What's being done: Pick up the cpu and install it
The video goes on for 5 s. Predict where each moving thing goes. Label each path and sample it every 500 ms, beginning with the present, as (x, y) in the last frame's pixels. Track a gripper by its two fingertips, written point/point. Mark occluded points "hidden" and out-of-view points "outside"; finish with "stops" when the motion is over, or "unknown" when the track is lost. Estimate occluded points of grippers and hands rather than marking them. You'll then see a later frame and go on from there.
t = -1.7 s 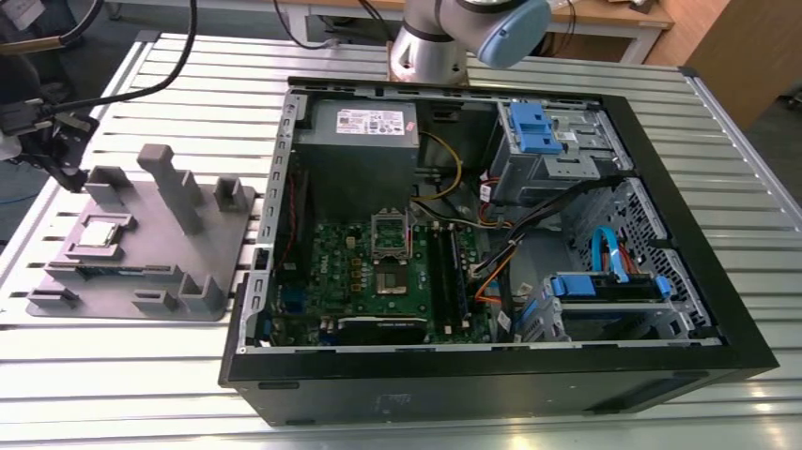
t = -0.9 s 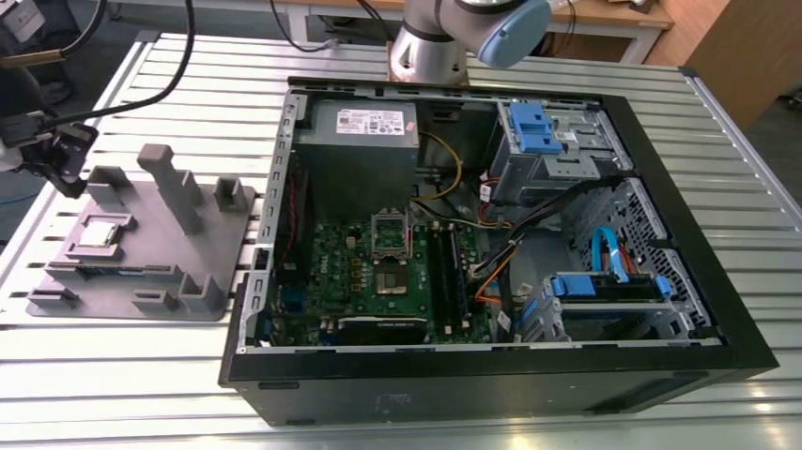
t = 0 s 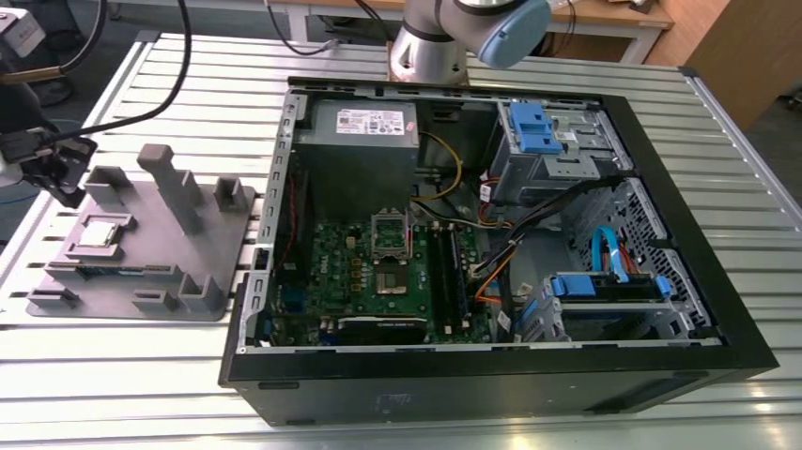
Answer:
gripper: (81, 215)/(80, 215) (82, 219)/(82, 219) (83, 221)/(83, 221) (86, 223)/(85, 223) (86, 223)/(85, 223) (87, 224)/(86, 224) (90, 228)/(89, 228) (91, 229)/(91, 229) (91, 229)/(91, 229) (94, 232)/(93, 232) (98, 236)/(97, 236)

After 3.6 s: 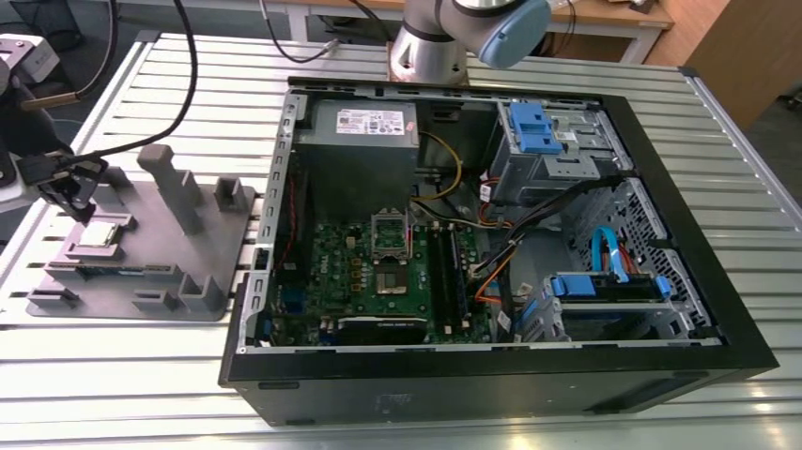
gripper: (91, 229)/(91, 229) (91, 229)/(91, 229) (95, 233)/(94, 233) (98, 237)/(98, 237) (99, 238)/(99, 238) (98, 240)/(98, 240) (99, 242)/(98, 242) (100, 243)/(100, 243) (100, 243)/(100, 243) (101, 243)/(99, 243) (108, 244)/(92, 243)

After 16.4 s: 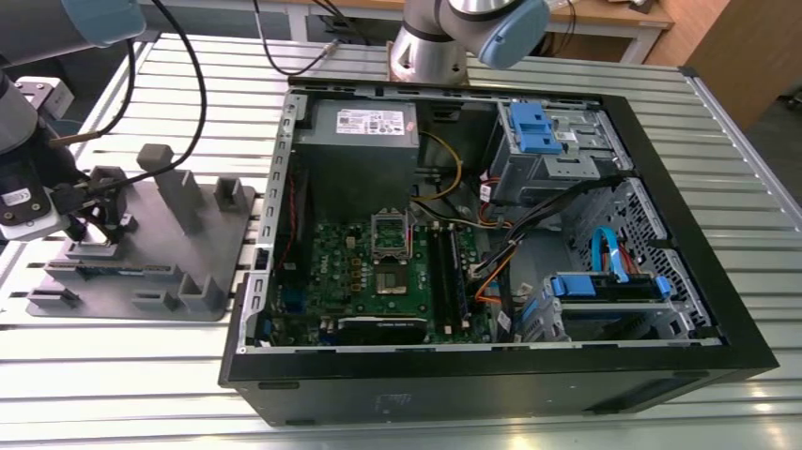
silver square CPU chip: (98, 234) (98, 234) (97, 233) (94, 230) (90, 226) (84, 221) (78, 215) (74, 211) (71, 206) stops
gripper: (120, 249)/(89, 249) (120, 249)/(89, 249) (119, 248)/(89, 248) (117, 246)/(86, 246) (114, 242)/(82, 242) (108, 236)/(76, 236) (103, 230)/(70, 230) (99, 225)/(66, 225) stops

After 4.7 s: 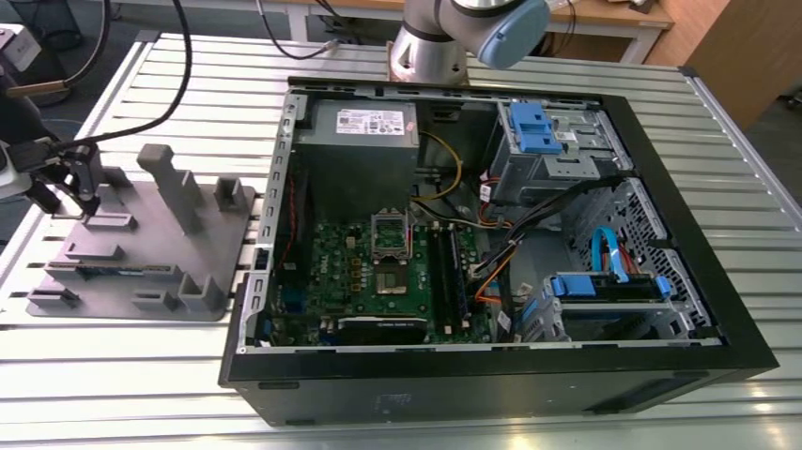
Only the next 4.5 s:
silver square CPU chip: (71, 206) (67, 202) (63, 197) (59, 193) (56, 189) (52, 185) stops
gripper: (96, 222)/(62, 222) (93, 219)/(59, 219) (88, 213)/(53, 213) (82, 206)/(46, 206) (77, 200)/(41, 200) stops

